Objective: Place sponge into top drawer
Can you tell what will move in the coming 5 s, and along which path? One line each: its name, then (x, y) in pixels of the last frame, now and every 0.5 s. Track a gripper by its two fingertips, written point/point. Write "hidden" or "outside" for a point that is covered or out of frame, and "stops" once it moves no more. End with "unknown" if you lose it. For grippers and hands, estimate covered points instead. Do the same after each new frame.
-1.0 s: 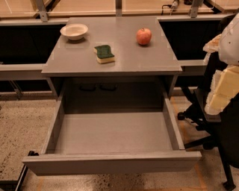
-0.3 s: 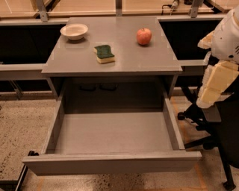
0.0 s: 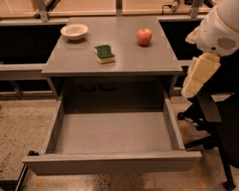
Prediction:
robot gripper with yellow fingers: (186, 94)/(187, 40) (181, 93)/(183, 40) (165, 92)/(171, 44) (154, 86)/(161, 42) (142, 80)/(151, 41) (130, 74)/(140, 39) (119, 70)/(129, 38) (108, 66)/(117, 36) (99, 62)/(108, 34) (97, 61)/(106, 37) (96, 60)/(103, 41)

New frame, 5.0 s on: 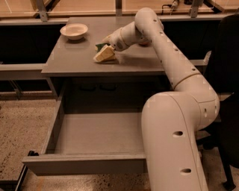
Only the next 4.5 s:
green and yellow sponge: (105, 52) (106, 51) (108, 50) (112, 57) (117, 75) (121, 92) (125, 105) (123, 109) (122, 122) (121, 128)
robot gripper with yellow fingers: (96, 60)/(103, 41) (97, 57)/(103, 39) (99, 57)/(105, 38) (102, 64)/(108, 45) (105, 82)/(112, 62) (109, 99)/(116, 79) (113, 112)/(121, 92) (111, 116)/(119, 97) (111, 128)/(119, 110) (111, 134)/(119, 116)

